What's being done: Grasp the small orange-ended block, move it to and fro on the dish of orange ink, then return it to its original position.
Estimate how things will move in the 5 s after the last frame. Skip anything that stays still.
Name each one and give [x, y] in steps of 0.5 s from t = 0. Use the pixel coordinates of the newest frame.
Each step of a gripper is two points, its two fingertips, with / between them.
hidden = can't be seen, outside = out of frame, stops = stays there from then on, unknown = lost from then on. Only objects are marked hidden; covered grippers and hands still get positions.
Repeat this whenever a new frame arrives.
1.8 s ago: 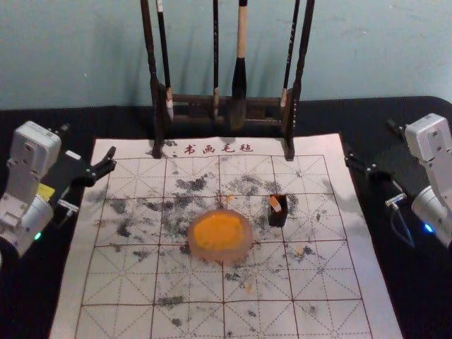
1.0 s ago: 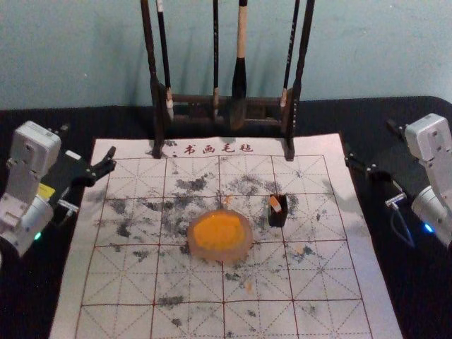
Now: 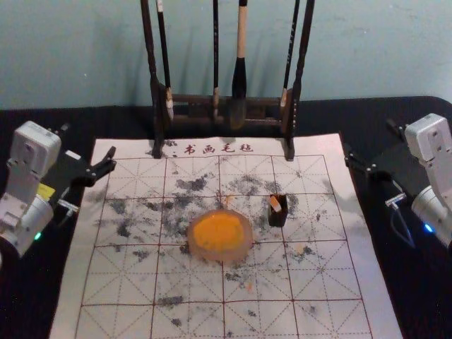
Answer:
robot's right gripper: [347, 144]/[388, 121] [346, 148]/[387, 125] [339, 197]/[376, 167] [300, 234]/[332, 196] [270, 226]/[303, 191] [258, 215]/[291, 181] [256, 213]/[290, 180] [260, 208]/[285, 183] [269, 201]/[278, 192] [271, 199]/[276, 194] [275, 191]/[280, 187]

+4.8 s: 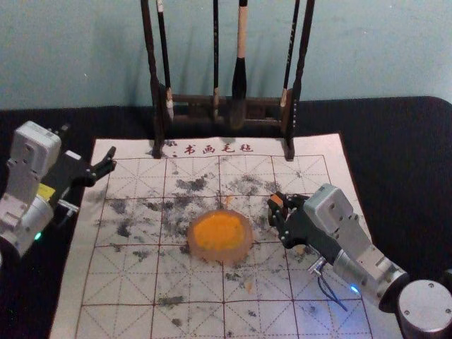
small orange ink stick: [277, 203] [280, 192] [283, 182] [255, 191] [226, 203] [223, 205] [220, 208] [220, 209] [222, 210] [226, 211] [230, 220]
robot's right gripper: [271, 199]/[276, 194] [283, 178]/[288, 174] [289, 167]/[295, 164] [248, 181]/[252, 177] [222, 192]/[225, 187] [217, 197]/[221, 191] [214, 197]/[218, 192] [214, 197]/[217, 192] [217, 198]/[220, 193] [221, 199]/[225, 195] [225, 208]/[228, 203]

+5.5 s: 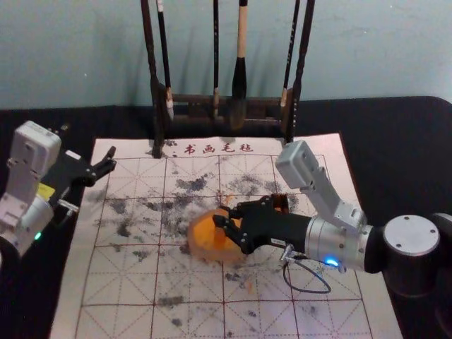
small orange ink stick: [221, 227] [212, 223] [211, 215] [219, 209] [227, 211] [230, 218] [224, 224] [213, 227] [214, 217] [222, 211] [230, 214]
robot's right gripper: [215, 215]/[219, 210] [206, 212]/[209, 207] [204, 204]/[208, 199] [214, 197]/[217, 192] [222, 200]/[226, 195] [226, 207]/[230, 202] [220, 216]/[224, 211] [207, 216]/[210, 211] [207, 205]/[211, 200] [218, 200]/[221, 195] [226, 203]/[230, 198]

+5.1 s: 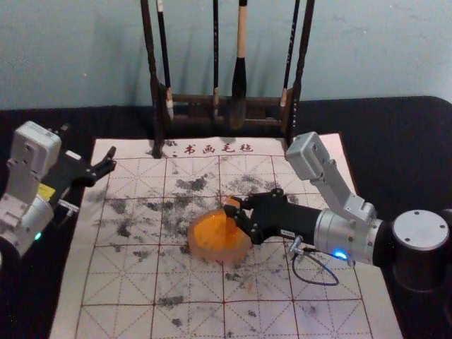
small orange ink stick: [232, 215] [227, 226] [215, 230] [212, 220] [219, 213] [224, 208] [239, 188] [274, 172] [297, 182] [291, 186] [287, 188]
robot's right gripper: [227, 205]/[231, 200] [221, 215]/[225, 209] [210, 220]/[213, 214] [207, 208]/[210, 203] [214, 202]/[218, 197] [218, 199]/[222, 194] [234, 172]/[238, 168] [279, 155]/[284, 151] [297, 169]/[302, 166] [290, 172]/[295, 169] [286, 172]/[291, 170]

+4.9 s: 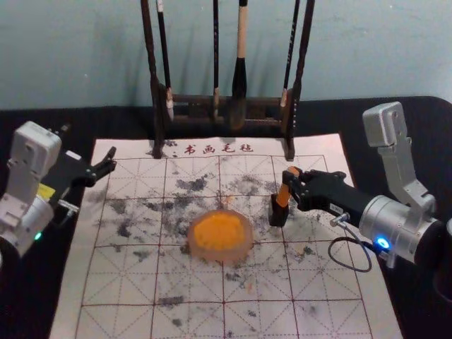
small orange ink stick: [287, 187] [287, 189] [288, 190] [288, 192] [286, 194] [284, 197] [284, 198] [283, 198] [281, 196] stops
robot's right gripper: [286, 172]/[291, 169] [286, 174]/[291, 172] [287, 174]/[292, 172] [287, 177]/[292, 175] [285, 181]/[290, 179] [282, 186]/[287, 184] [281, 187]/[287, 185] [279, 188]/[288, 183] [270, 192]/[295, 179] [265, 191]/[300, 173] [293, 144]/[333, 128]

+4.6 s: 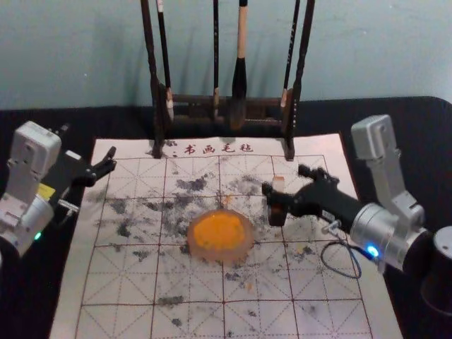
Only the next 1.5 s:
robot's right gripper: [265, 183]/[300, 164] [301, 152]/[343, 136] [308, 180]/[349, 167] [308, 178]/[348, 165]

